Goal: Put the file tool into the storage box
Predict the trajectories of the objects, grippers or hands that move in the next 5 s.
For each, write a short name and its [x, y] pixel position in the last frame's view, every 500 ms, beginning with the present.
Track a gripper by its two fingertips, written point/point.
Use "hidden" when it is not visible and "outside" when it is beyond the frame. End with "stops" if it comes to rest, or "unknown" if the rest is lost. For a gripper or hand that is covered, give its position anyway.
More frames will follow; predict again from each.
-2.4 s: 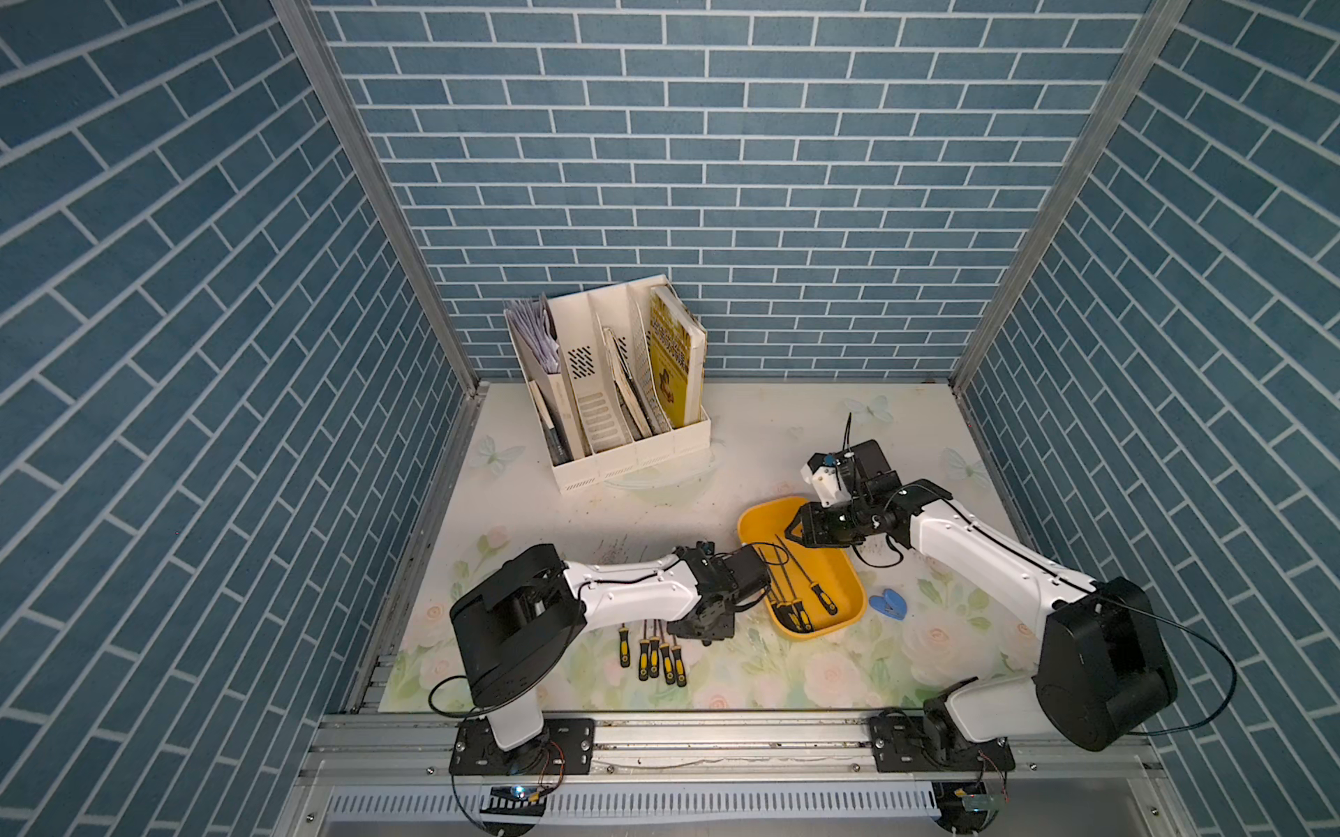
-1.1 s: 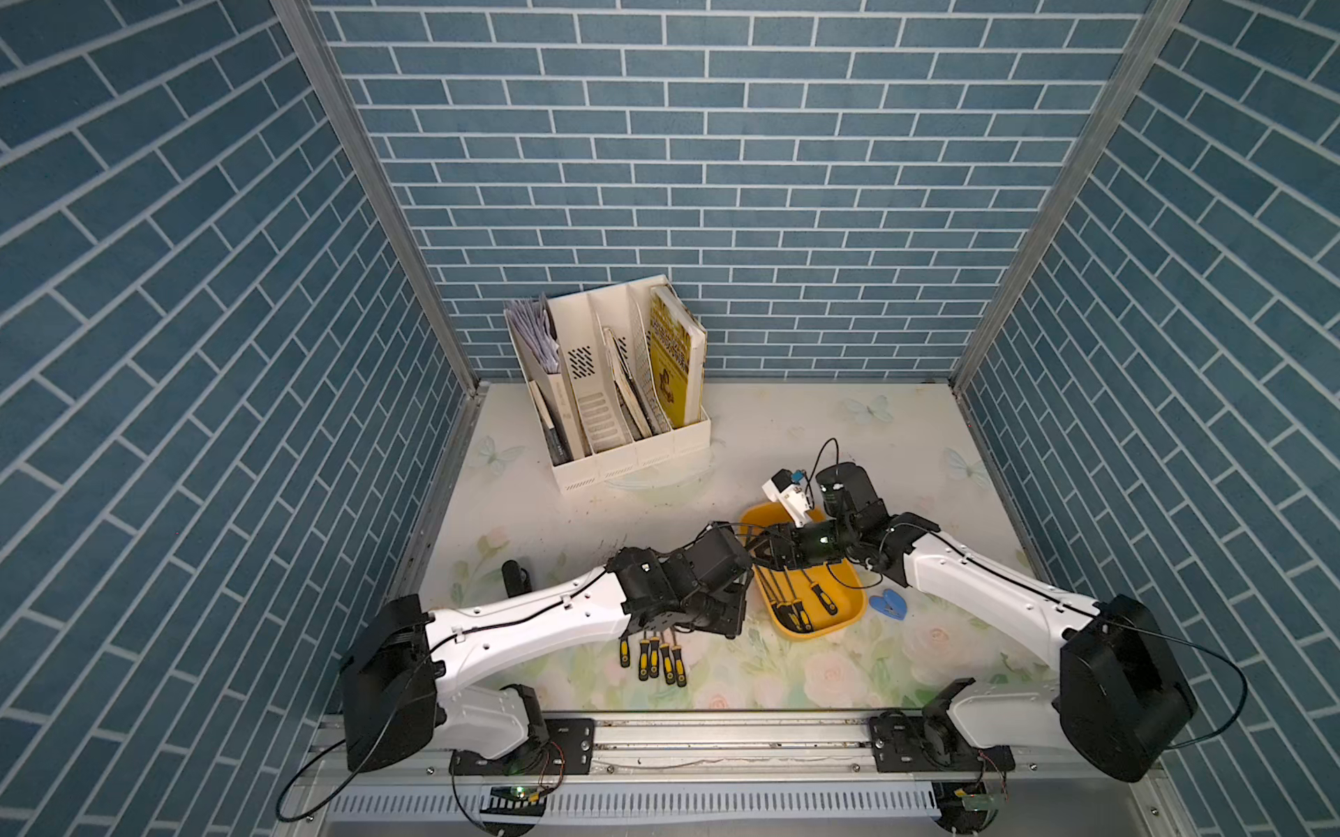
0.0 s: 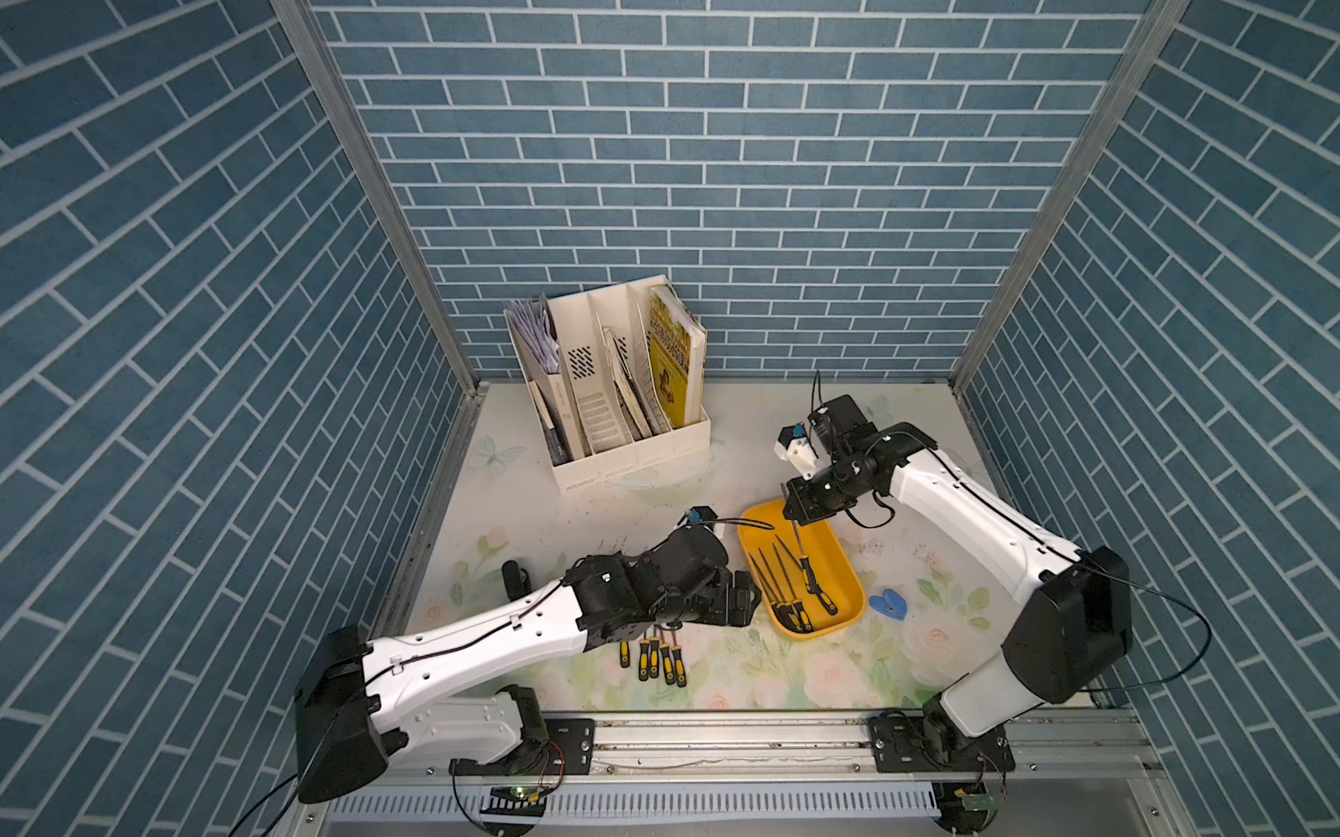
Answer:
file with black and yellow handle: [806, 563] [804, 579] [811, 589] stops
file with black and yellow handle: [624, 626] [624, 626] [624, 626] [624, 626] [624, 626] [624, 626] [627, 622] [644, 601] [692, 584] [704, 590] [721, 586]
robot's left gripper: [712, 592]/[760, 595] [696, 596]/[744, 596] [685, 600]/[734, 597] [621, 637]/[664, 630] [599, 648]/[631, 641] [612, 649]/[636, 645] [622, 644]/[631, 643] [640, 617]/[649, 616] [686, 613]/[695, 614] [701, 614]/[710, 615] [695, 607]/[732, 611]
robot's right gripper: [785, 515]/[787, 514] [774, 553]/[775, 553] [773, 571]/[789, 563] [766, 537]/[784, 529] [760, 551]/[776, 544] [758, 551]/[773, 544] [760, 557]/[774, 551] [744, 544]/[763, 537] [728, 537]/[744, 536] [712, 549]/[724, 549] [712, 549]/[713, 549]

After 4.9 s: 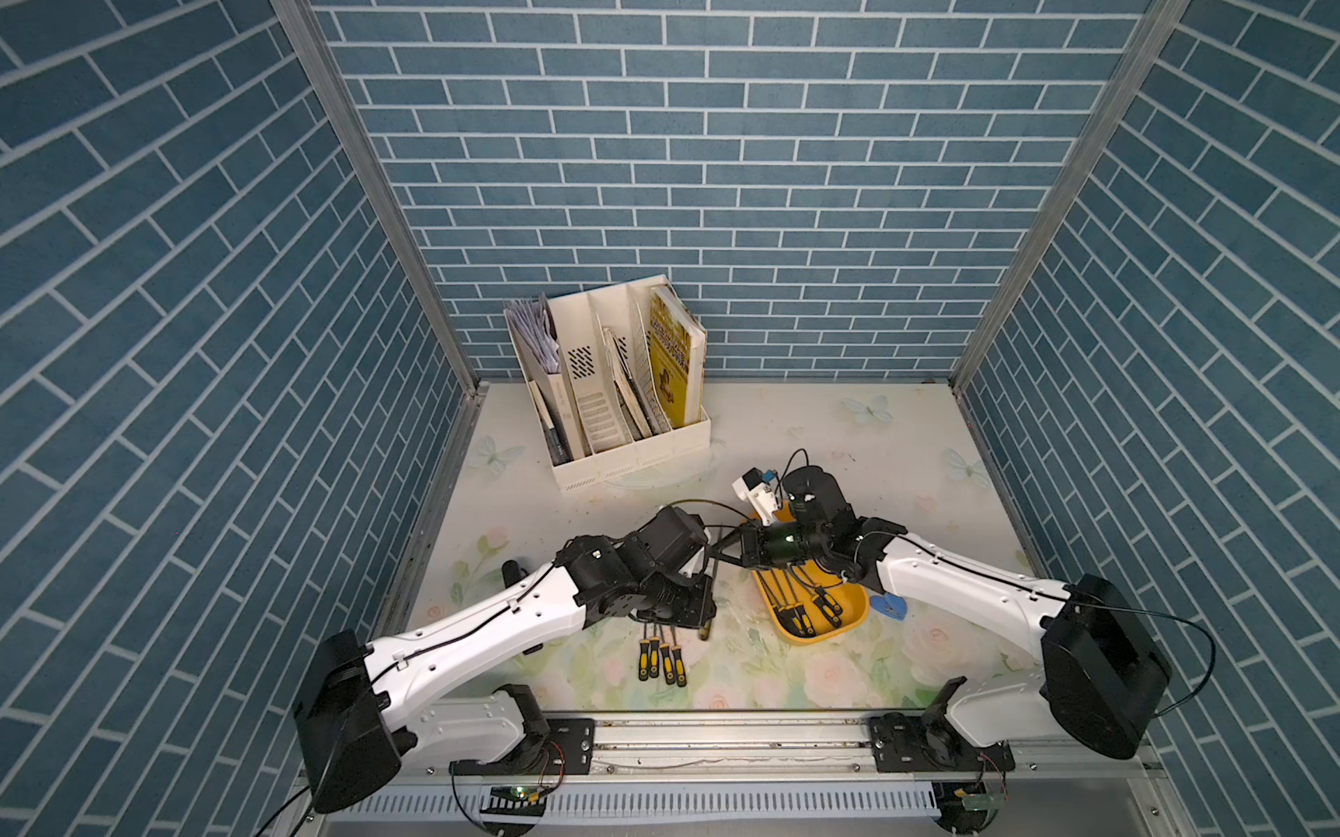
file with black and yellow handle: [710, 592] [750, 575] [767, 584] [785, 594] stops
file with black and yellow handle: [645, 638] [645, 638] [645, 638] [645, 638] [645, 638] [645, 638] [645, 638] [643, 637] [647, 627] [671, 608] [707, 599]
robot's left gripper: [705, 611]/[716, 613] [690, 589]/[739, 592] [675, 597]/[723, 595] [666, 600]/[713, 597] [642, 616]/[691, 610] [627, 657]/[656, 655] [631, 659]/[653, 657] [629, 660]/[650, 659] [635, 657]/[644, 657] [679, 620]/[688, 621] [700, 624]/[709, 625]
robot's right gripper: [711, 552]/[713, 553] [753, 512]/[755, 512] [775, 531]/[777, 531] [769, 569]/[770, 568] [763, 569]/[779, 561] [763, 540]/[779, 533] [766, 556]/[780, 549] [767, 563]/[782, 556] [765, 564]/[779, 558] [737, 540]/[754, 536] [723, 561]/[738, 561]

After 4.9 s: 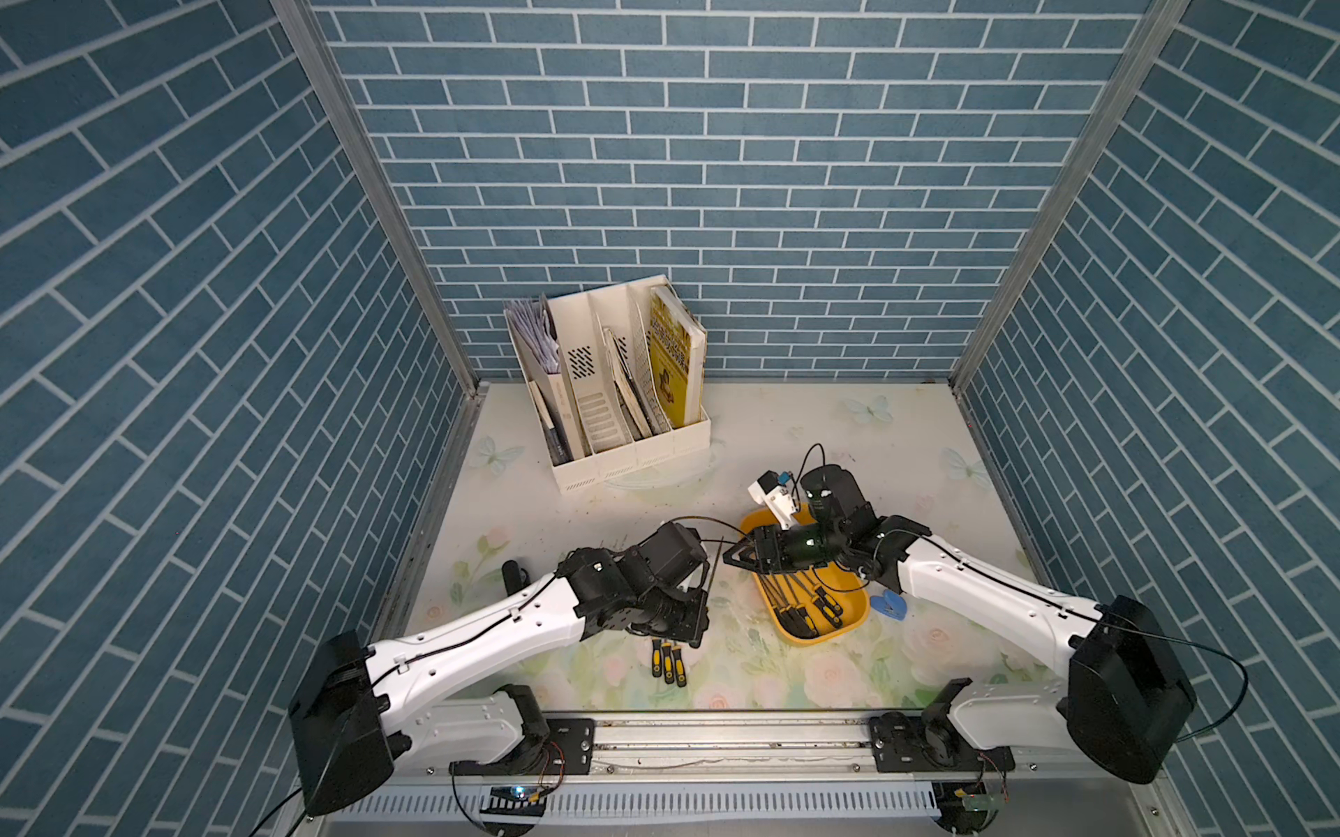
file with black and yellow handle: [814, 590] [814, 590] [814, 590] [814, 590] [814, 590] [814, 590] [814, 590] [806, 593] [787, 598] stops
file with black and yellow handle: [785, 594] [785, 594] [785, 594] [785, 594] [785, 594] [785, 594] [785, 594] [778, 596] [760, 598] stops
file with black and yellow handle: [706, 598] [714, 603] [730, 611] [776, 588] [797, 588] [796, 594] [796, 594] [788, 596] [770, 598] stops
robot's left gripper: [699, 624]/[707, 626] [710, 626]/[718, 628] [699, 609]/[743, 617] [663, 591]/[711, 593] [657, 604]/[706, 604] [646, 618]/[695, 615] [627, 638]/[676, 632] [628, 637]/[677, 631] [627, 635]/[676, 629] [623, 646]/[664, 643] [628, 656]/[663, 657]
robot's right gripper: [724, 559]/[739, 559] [718, 564]/[725, 564] [721, 560]/[723, 561] [769, 524]/[771, 524] [779, 563]/[781, 562] [770, 570]/[783, 563] [803, 528]/[821, 523] [860, 577]/[879, 576] [837, 601]/[855, 598] [838, 564]/[859, 562] [837, 557]/[857, 556]

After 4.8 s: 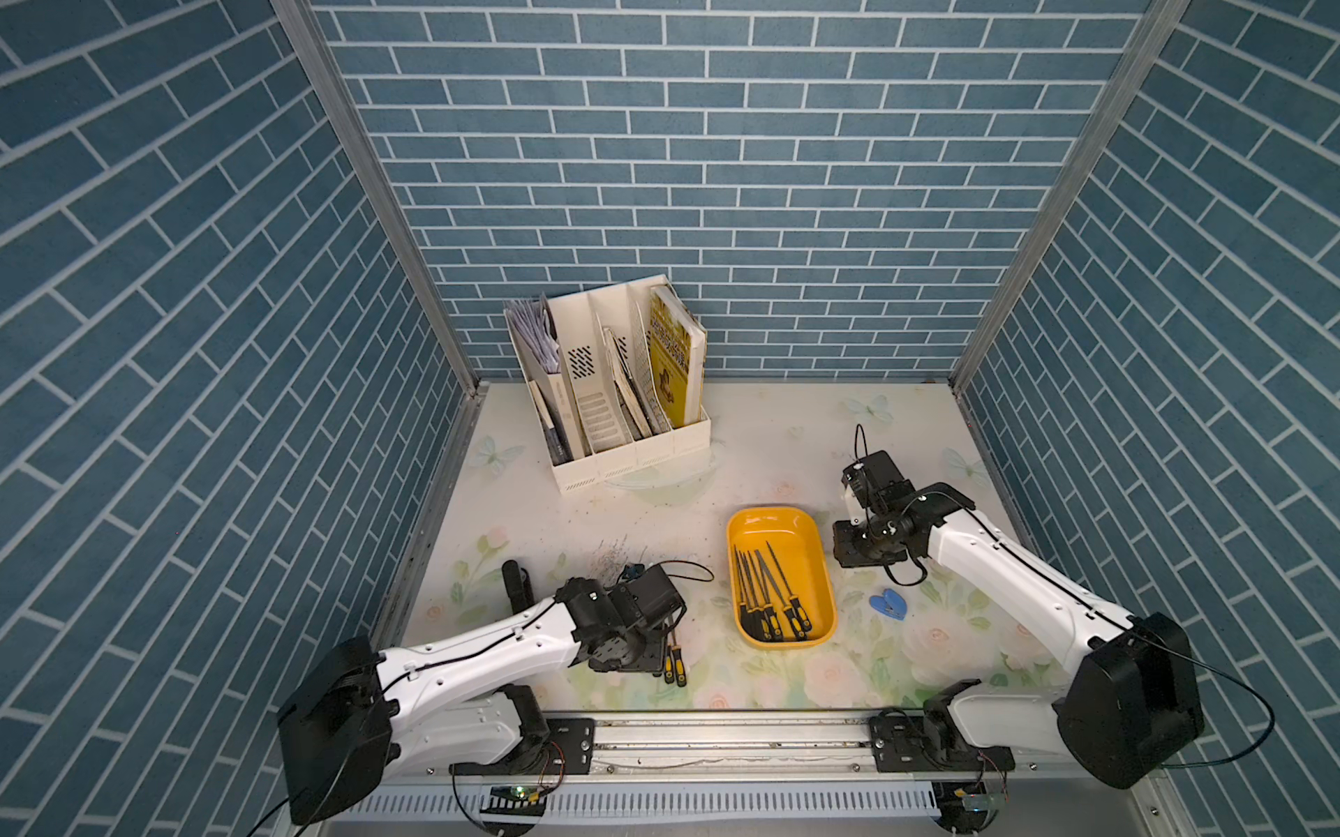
file with black and yellow handle: [655, 632] [655, 632] [648, 632] [647, 630] [687, 603] [694, 603] [713, 595] [778, 585] [784, 590] stops
robot's left gripper: [625, 657]/[661, 657] [632, 656]/[662, 658] [630, 655]/[655, 657] [642, 651]/[651, 652] [681, 628]/[690, 629] [691, 627]/[700, 628] [674, 620]/[718, 625] [631, 583]/[686, 580] [632, 610]/[687, 607] [631, 624]/[686, 619] [648, 661]/[694, 662]
robot's right gripper: [836, 554]/[856, 553] [837, 562]/[856, 560] [835, 562]/[854, 560] [820, 561]/[839, 559] [748, 540]/[762, 540] [707, 565]/[720, 566] [701, 549]/[703, 549] [771, 527]/[773, 527] [772, 568]/[774, 567] [763, 570]/[775, 566] [766, 543]/[780, 539]

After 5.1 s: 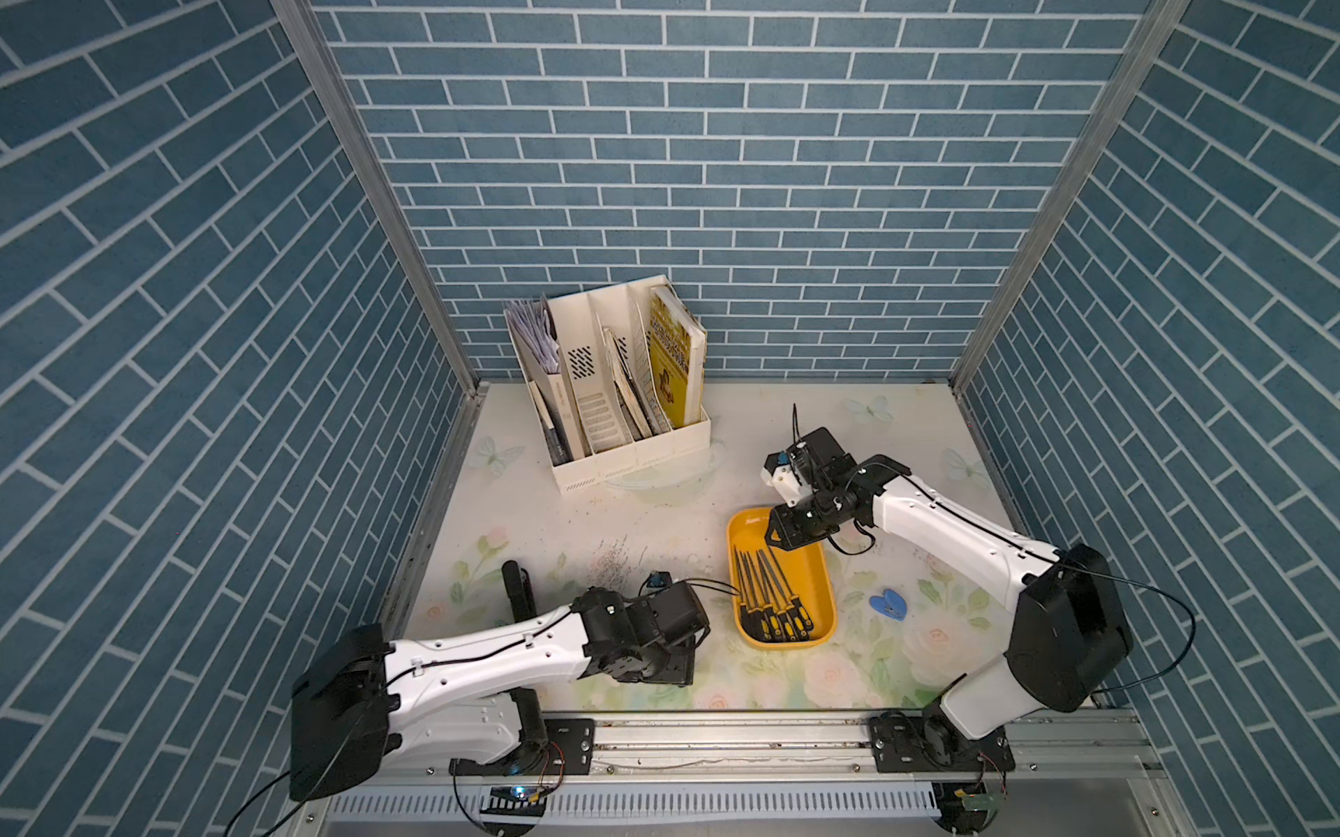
file with black and yellow handle: hidden hidden hidden hidden [701, 607] [722, 600] [756, 589] [778, 585] [781, 593] stops
robot's left gripper: [651, 665]/[691, 667] [649, 669]/[678, 671] [644, 667]/[670, 669] [658, 656]/[667, 657] [688, 630]/[697, 630] [701, 633]/[710, 634] [683, 627]/[733, 630] [660, 634]/[714, 632] [656, 644]/[711, 642] [657, 648]/[712, 645] [650, 660]/[700, 659]
robot's right gripper: [767, 540]/[781, 536] [774, 550]/[787, 546] [774, 551]/[786, 547] [772, 553]/[784, 549] [738, 550]/[754, 547] [709, 565]/[723, 562] [714, 559]/[715, 559] [778, 522]/[779, 522] [773, 555]/[774, 555] [767, 572]/[779, 567] [759, 544]/[776, 539]

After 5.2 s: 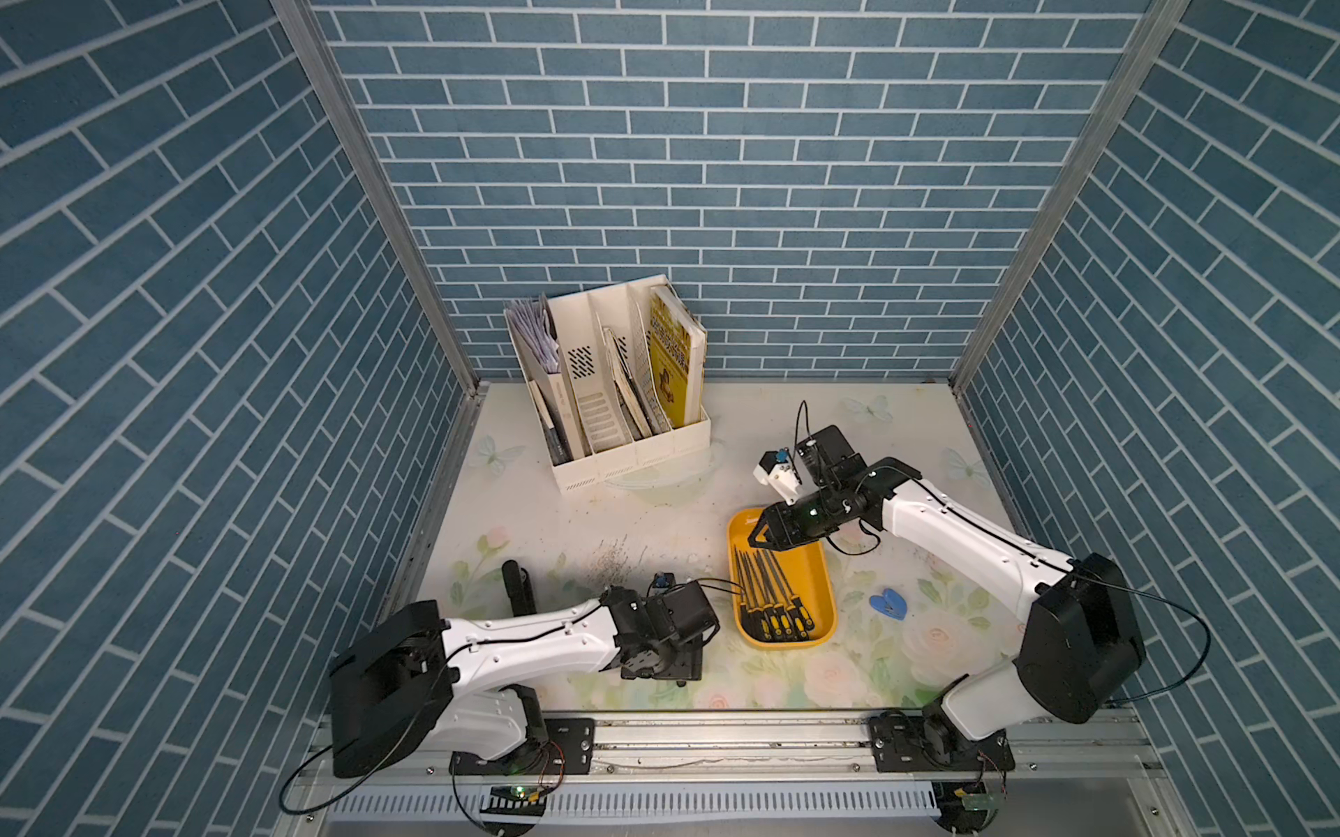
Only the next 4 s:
file with black and yellow handle: [676, 640] [672, 640] [691, 626] [710, 611] [743, 602] [777, 593] [810, 584] [805, 591] [801, 590]
robot's left gripper: [651, 664]/[695, 664] [671, 665]/[679, 666] [699, 641]/[708, 643] [703, 639]/[711, 641] [693, 631]/[729, 639] [665, 593]/[722, 597] [650, 609]/[708, 609] [650, 613]/[708, 613] [642, 606]/[700, 603]
robot's right gripper: [750, 543]/[766, 539] [751, 564]/[765, 562] [735, 550]/[746, 553] [720, 561]/[730, 566] [713, 566]/[714, 567] [773, 510]/[774, 510] [794, 538]/[795, 538] [788, 552]/[795, 550] [786, 535]/[802, 531]

